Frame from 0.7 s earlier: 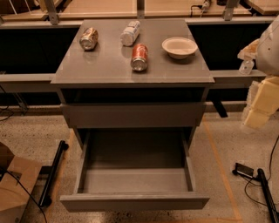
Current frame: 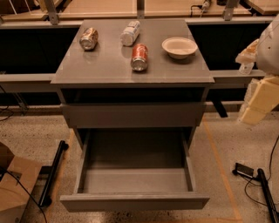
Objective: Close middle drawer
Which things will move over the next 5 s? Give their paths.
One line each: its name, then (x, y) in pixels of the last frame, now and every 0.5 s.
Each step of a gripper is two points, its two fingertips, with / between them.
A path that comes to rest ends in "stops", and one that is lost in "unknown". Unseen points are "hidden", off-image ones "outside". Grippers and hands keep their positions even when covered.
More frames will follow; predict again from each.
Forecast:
robot gripper: (237, 60)/(242, 123) (233, 83)/(235, 126) (229, 106)/(229, 129) (226, 121)/(224, 132) (226, 122)/(224, 132) (211, 156)/(209, 164) (201, 178)/(200, 186) (193, 195)/(192, 202) (184, 200)/(184, 206) (174, 200)/(174, 206) (165, 204)/(167, 209)

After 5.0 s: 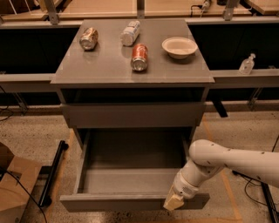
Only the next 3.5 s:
gray drawer: (135, 172) (135, 171) (135, 166) (135, 160) (135, 152) (135, 152) (135, 147) (135, 142)
robot gripper: (165, 204)/(167, 209) (160, 208)/(163, 213) (156, 202)/(159, 206) (154, 193)/(157, 198) (153, 189)/(157, 193) (151, 184)/(155, 188) (148, 173)/(151, 176) (146, 165)/(149, 169)

